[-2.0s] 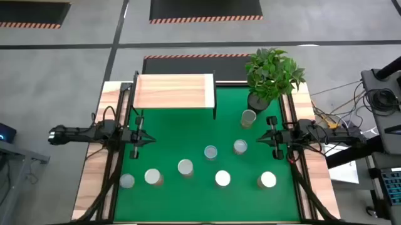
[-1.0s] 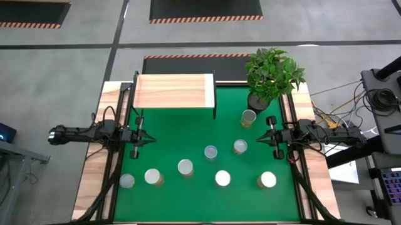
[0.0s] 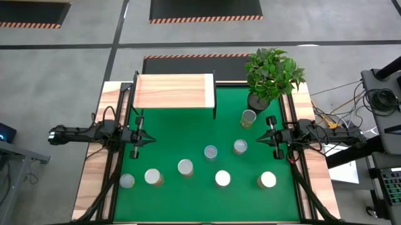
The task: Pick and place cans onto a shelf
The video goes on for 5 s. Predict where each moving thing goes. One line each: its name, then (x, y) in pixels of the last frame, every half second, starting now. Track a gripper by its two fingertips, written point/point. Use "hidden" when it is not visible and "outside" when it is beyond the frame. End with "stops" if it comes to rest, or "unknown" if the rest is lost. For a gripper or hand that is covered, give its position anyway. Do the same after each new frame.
robot's left gripper: (157, 141)/(157, 141) (157, 141)/(157, 141) (157, 141)/(157, 141) (155, 139)/(155, 139) (144, 119)/(144, 119) (149, 124)/(149, 124) (168, 139)/(168, 139) (173, 158)/(173, 158) (180, 171)/(180, 171) (182, 165)/(185, 174) (184, 158)/(189, 174)
robot's right gripper: (254, 143)/(254, 143) (254, 143)/(254, 143) (254, 143)/(254, 143) (256, 138)/(256, 138) (254, 130)/(254, 130) (254, 129)/(254, 129) (255, 125)/(255, 125) (252, 124)/(252, 124) stops

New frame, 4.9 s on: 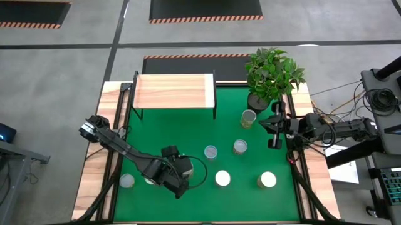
white-lidded can with orange label: (186, 168) (186, 168) (186, 168) (186, 168) (182, 142) (178, 115) (168, 91) stops
robot's left gripper: (184, 158)/(189, 174) (184, 156)/(190, 173) (183, 159)/(188, 175) (183, 159)/(188, 174) (185, 159)/(187, 173) (176, 114)/(182, 128) (158, 79)/(168, 88) (164, 85)/(169, 97) (163, 83)/(168, 95) (163, 81)/(168, 94) (161, 74)/(168, 89)

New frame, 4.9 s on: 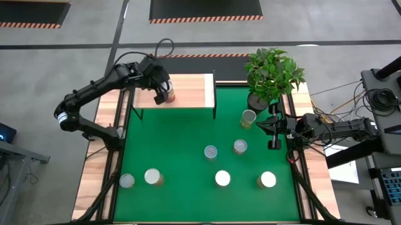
robot's left gripper: (161, 76)/(168, 92) (161, 80)/(167, 90) (161, 88)/(162, 89) (157, 85)/(157, 85) (169, 90)/(169, 90) (164, 92)/(164, 92) (164, 88)/(164, 88) (165, 89)/(165, 89) (166, 86)/(167, 89) (161, 87)/(162, 88) (154, 83)/(154, 83)

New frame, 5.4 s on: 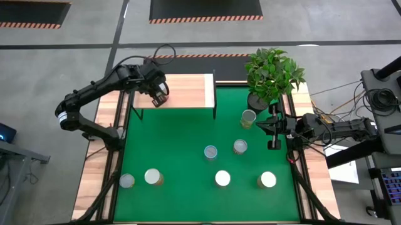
white-lidded can with orange label: (162, 91) (156, 86) (155, 84) (154, 84) (152, 83) (150, 81) (148, 79) (145, 76) stops
robot's left gripper: (158, 88)/(158, 88) (154, 85)/(154, 85) (149, 83)/(149, 83) (154, 91)/(154, 91) (149, 84)/(149, 84) (152, 88)/(152, 88) (145, 81)/(145, 81) (145, 79)/(145, 79) (144, 77)/(144, 77) (154, 85)/(154, 85) (163, 139)/(163, 139)
robot's right gripper: (249, 126)/(249, 126) (249, 126)/(249, 126) (249, 126)/(249, 126) (249, 126)/(249, 126) (249, 126)/(249, 126) (249, 127)/(249, 126) (249, 126)/(249, 126) (249, 126)/(249, 126) (249, 126)/(249, 126) (249, 126)/(249, 126) (247, 135)/(247, 135)

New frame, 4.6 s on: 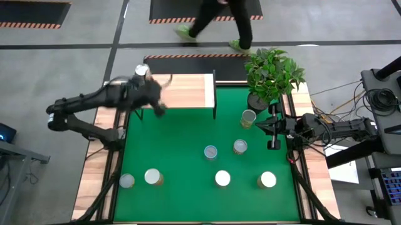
white-lidded can with red label: (222, 179) (222, 179) (222, 179) (222, 179) (222, 179) (222, 179) (222, 179) (222, 179) (218, 175) (198, 139) (177, 102)
robot's left gripper: (161, 94)/(161, 94) (159, 147)/(159, 147) (155, 153)/(155, 153) (155, 152)/(155, 152) (154, 150)/(154, 150) (153, 149)/(153, 149) (153, 149)/(153, 149) (153, 149)/(153, 149) (153, 148)/(153, 148) (149, 137)/(149, 137) (149, 136)/(149, 136)
robot's right gripper: (249, 126)/(249, 126) (245, 141)/(245, 141) (231, 155)/(231, 155) (234, 176)/(234, 176) (230, 181)/(230, 179) (233, 185)/(233, 170) (229, 189)/(228, 172) (219, 188)/(219, 172) (215, 184)/(216, 170) (193, 150)/(195, 136) (174, 103)/(176, 89)

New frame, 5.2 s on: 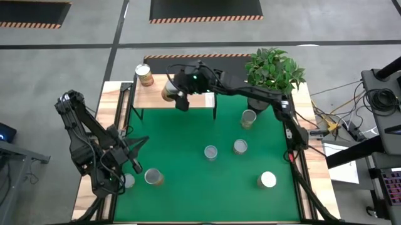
robot's left gripper: (149, 137)/(149, 137) (148, 139)/(148, 139) (148, 139)/(148, 139) (148, 139)/(148, 139) (155, 140)/(155, 140) (174, 119)/(174, 119) (179, 91)/(179, 91) (177, 87)/(177, 87) (171, 83)/(171, 83) (172, 88)/(172, 88) (169, 87)/(169, 87)
robot's right gripper: (168, 96)/(170, 83) (165, 97)/(168, 84) (167, 98)/(171, 84) (166, 93)/(170, 78) (185, 107)/(184, 96) (198, 117)/(198, 116) (209, 128)/(209, 128) (221, 137)/(220, 137) stops

